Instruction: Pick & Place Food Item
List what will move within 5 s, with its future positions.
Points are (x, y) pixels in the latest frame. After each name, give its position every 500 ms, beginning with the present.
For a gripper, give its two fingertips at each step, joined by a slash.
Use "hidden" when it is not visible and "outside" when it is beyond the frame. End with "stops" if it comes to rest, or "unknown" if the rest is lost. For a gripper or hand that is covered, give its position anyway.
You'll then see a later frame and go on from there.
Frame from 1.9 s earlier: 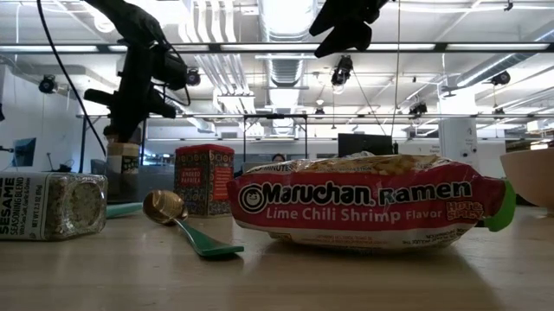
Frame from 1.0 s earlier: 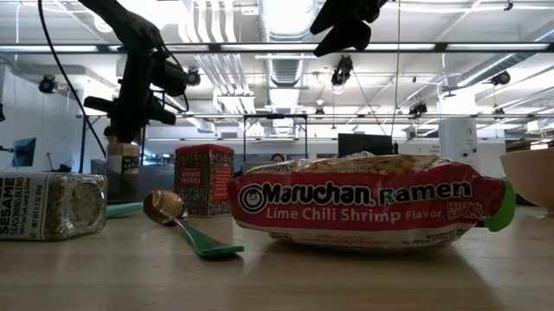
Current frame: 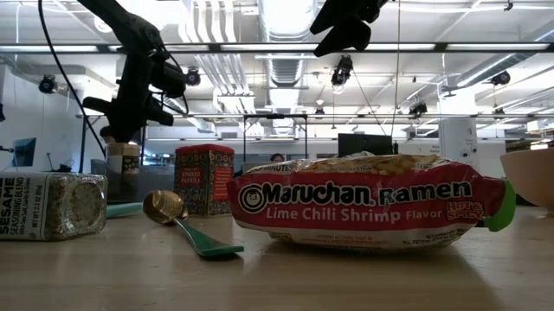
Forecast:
robot's left gripper: (120, 149)/(120, 149) (115, 148)/(125, 151) (112, 148)/(129, 151) (113, 145)/(131, 149) (115, 126)/(131, 128) (122, 107)/(132, 101) (123, 89)/(116, 77) (116, 115)/(133, 111) (115, 174)/(130, 169) (125, 196)/(140, 192) (125, 214)/(139, 212)
robot's right gripper: (312, 34)/(315, 56) (314, 36)/(317, 57) (316, 36)/(318, 58) (317, 35)/(318, 58) (317, 35)/(319, 58) (316, 35)/(318, 58) (318, 36)/(319, 58) (324, 42)/(326, 64) (326, 43)/(328, 65) stops

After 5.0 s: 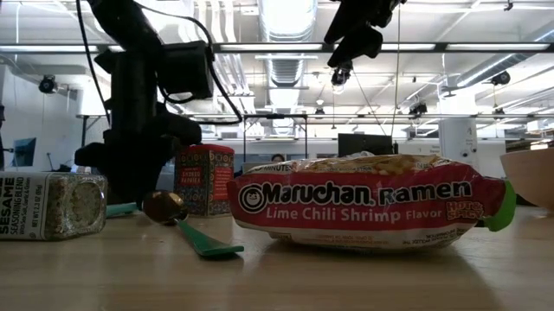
teal-handled spoon: (141, 206) (141, 206) (150, 181) (190, 141) (228, 111) (259, 116) (277, 135) (278, 152) (275, 156) (278, 127) (285, 72)
robot's left gripper: (125, 214)/(139, 212) (128, 215)/(129, 214) (152, 182)/(154, 181) (213, 129)/(214, 129) (234, 107)/(235, 106) (267, 112)/(268, 112) (287, 135)/(288, 135) (278, 152)/(279, 152) (268, 158)/(269, 158) (275, 136)/(275, 136) (289, 66)/(289, 64)
robot's right gripper: (327, 44)/(330, 67) (326, 44)/(330, 67) (326, 44)/(330, 67) (326, 44)/(330, 67) (323, 50)/(331, 70) (322, 49)/(332, 70) (326, 48)/(334, 70) (327, 48)/(335, 70) (327, 48)/(335, 70) (323, 51)/(334, 71) (292, 13)/(308, 32)

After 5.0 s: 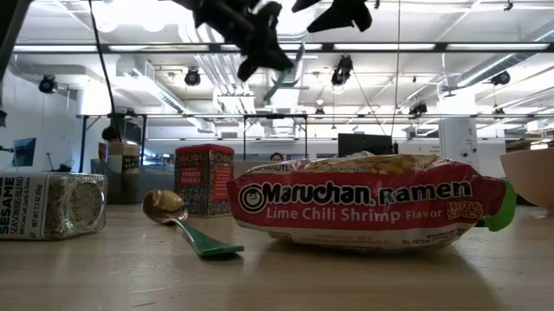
teal-handled spoon: (285, 72) (293, 26) (286, 5) (279, 3) (274, 2) hidden hidden hidden hidden (297, 9) (268, 61)
robot's left gripper: (289, 66)/(289, 64) (297, 20)/(297, 18) outside outside outside outside outside outside outside outside outside
robot's right gripper: (292, 13)/(308, 32) outside/(298, 24) (298, 7)/(307, 27) (296, 3)/(304, 26) (296, 9)/(301, 31) outside outside outside outside (287, 13)/(288, 17) (263, 72)/(264, 74)

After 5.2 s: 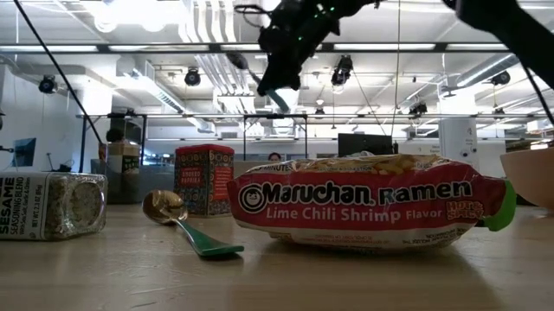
teal-handled spoon: (258, 81) (261, 122) (262, 143) hidden hidden hidden hidden hidden hidden hidden hidden
robot's right gripper: (258, 92)/(259, 94) (263, 132)/(264, 133) (269, 156)/(270, 157) (285, 182)/(286, 183) (285, 184)/(286, 185) (287, 186)/(287, 186) (286, 186)/(288, 187) (283, 185)/(285, 186) (287, 192)/(287, 193) (295, 188)/(296, 188) (298, 190)/(299, 189)

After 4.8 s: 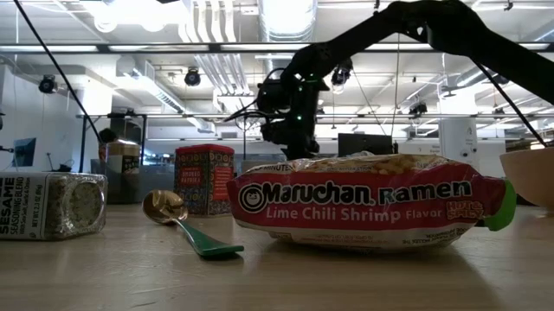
robot's left gripper: outside outside outside outside outside outside outside outside (194, 6)/outside (187, 2)/outside (185, 3)/outside
robot's right gripper: (293, 184)/(294, 184) (300, 196)/(301, 196) (301, 194)/(306, 194) (300, 160)/(305, 164) (323, 108)/(328, 117) (399, 84)/(412, 97) (491, 43)/(533, 65) outside outside outside outside

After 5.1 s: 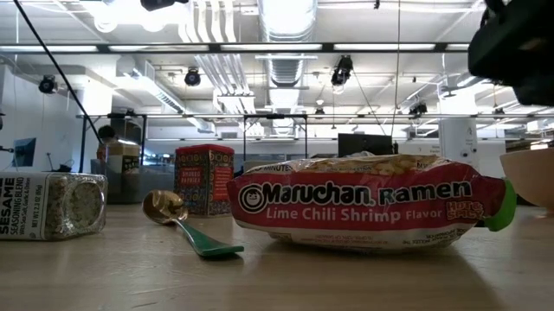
silver metal spoon: hidden hidden (547, 197) (515, 157) (414, 120) (339, 106) (300, 129) (285, 146) (280, 153) stops
robot's right gripper: outside outside outside (526, 143)/(528, 143) (370, 90)/(370, 90) (328, 103)/(328, 104) (292, 132)/(292, 132) (278, 151)/(278, 151) (272, 150)/(272, 150) stops

